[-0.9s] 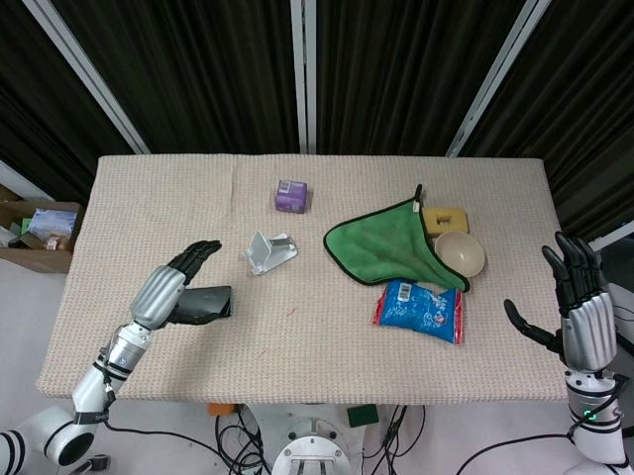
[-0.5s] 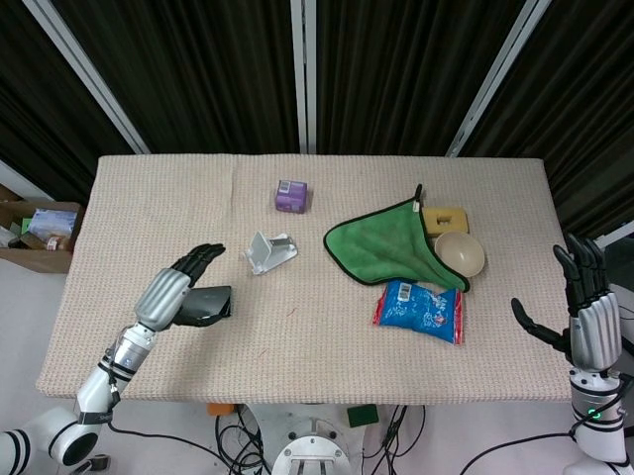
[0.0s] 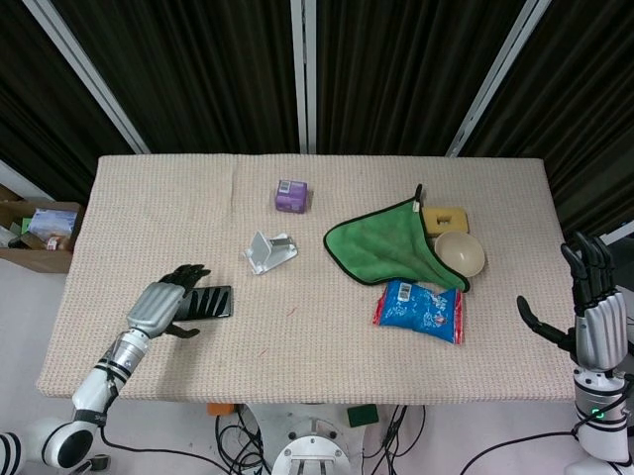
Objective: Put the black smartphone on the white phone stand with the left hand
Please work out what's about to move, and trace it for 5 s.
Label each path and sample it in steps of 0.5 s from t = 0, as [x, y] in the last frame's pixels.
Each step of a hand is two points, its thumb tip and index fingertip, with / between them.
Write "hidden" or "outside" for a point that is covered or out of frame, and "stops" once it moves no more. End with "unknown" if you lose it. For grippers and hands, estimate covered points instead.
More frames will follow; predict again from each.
black smartphone: [200, 304] [200, 304] [200, 304] [202, 303] [207, 299] [214, 289] [215, 276] [220, 257] [239, 236] [255, 231] [258, 234]
left robot hand: [199, 332]/[210, 271] [208, 327]/[210, 274] [214, 323]/[211, 279] [208, 321]/[211, 282] [206, 317]/[214, 279] [219, 306]/[222, 272] [223, 291]/[222, 263] [227, 270]/[222, 244] [247, 252]/[242, 225] [264, 249]/[258, 221] [267, 250]/[260, 224]
right robot hand: [520, 298]/[564, 246] [525, 296]/[569, 247] [529, 294]/[573, 246] [531, 294]/[574, 246] [532, 295]/[574, 246] [533, 296]/[574, 247] [533, 296]/[575, 247] [536, 294]/[579, 245] [539, 292]/[583, 243] [542, 292]/[586, 243] [545, 293]/[589, 243]

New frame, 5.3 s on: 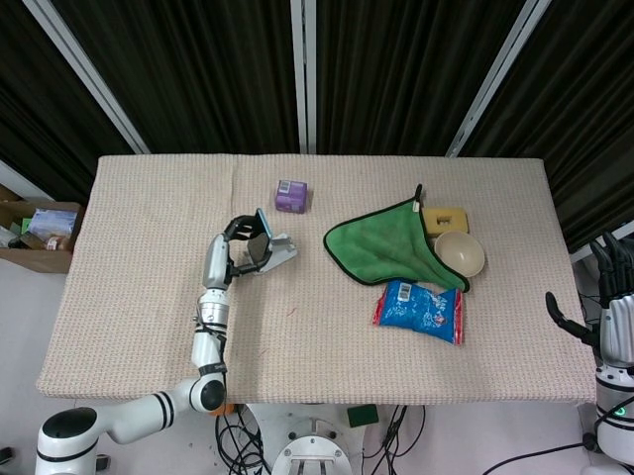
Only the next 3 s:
left robot hand: [269, 251]/[262, 229] [273, 255]/[266, 230] [274, 255]/[266, 230] [274, 255]/[267, 229] [271, 254]/[263, 219] [255, 259]/[242, 215] [228, 263]/[219, 219]

